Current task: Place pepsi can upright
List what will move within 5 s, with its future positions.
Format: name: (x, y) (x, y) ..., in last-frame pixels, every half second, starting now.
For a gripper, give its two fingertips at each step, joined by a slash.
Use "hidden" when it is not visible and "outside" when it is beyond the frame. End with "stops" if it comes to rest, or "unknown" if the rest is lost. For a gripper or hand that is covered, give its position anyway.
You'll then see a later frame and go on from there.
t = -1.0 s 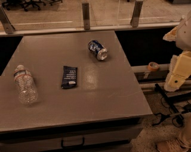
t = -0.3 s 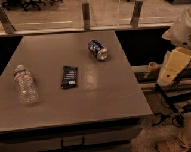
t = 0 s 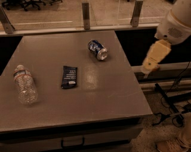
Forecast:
blue pepsi can: (98, 50) (98, 50) (98, 50) (98, 50) (98, 50) (98, 50) (98, 50) (98, 50) (97, 50) (101, 40) (103, 34)
robot gripper with yellow fingers: (145, 71)/(156, 36) (124, 57)/(143, 35) (107, 48)/(135, 38) (104, 47)/(134, 38) (98, 48)/(129, 39) (91, 50)/(121, 39) (85, 51)/(115, 40) (85, 55)/(106, 44) (87, 54)/(101, 44) (90, 43)/(101, 34) (93, 35)/(101, 28)

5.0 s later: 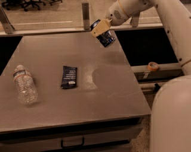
blue pepsi can: (103, 34) (106, 36) (106, 46) (105, 48) (103, 50) (99, 52) (96, 54) (94, 58) (96, 61) stops
robot gripper with yellow fingers: (93, 35)/(101, 28) (97, 35)/(101, 28) (97, 44)/(101, 34) (97, 46)/(100, 36) (94, 49)/(98, 38) (91, 52)/(96, 41) (88, 55)/(92, 43) (86, 60)/(90, 45) (86, 70)/(89, 45) (94, 74)/(100, 41) (107, 69)/(115, 37)

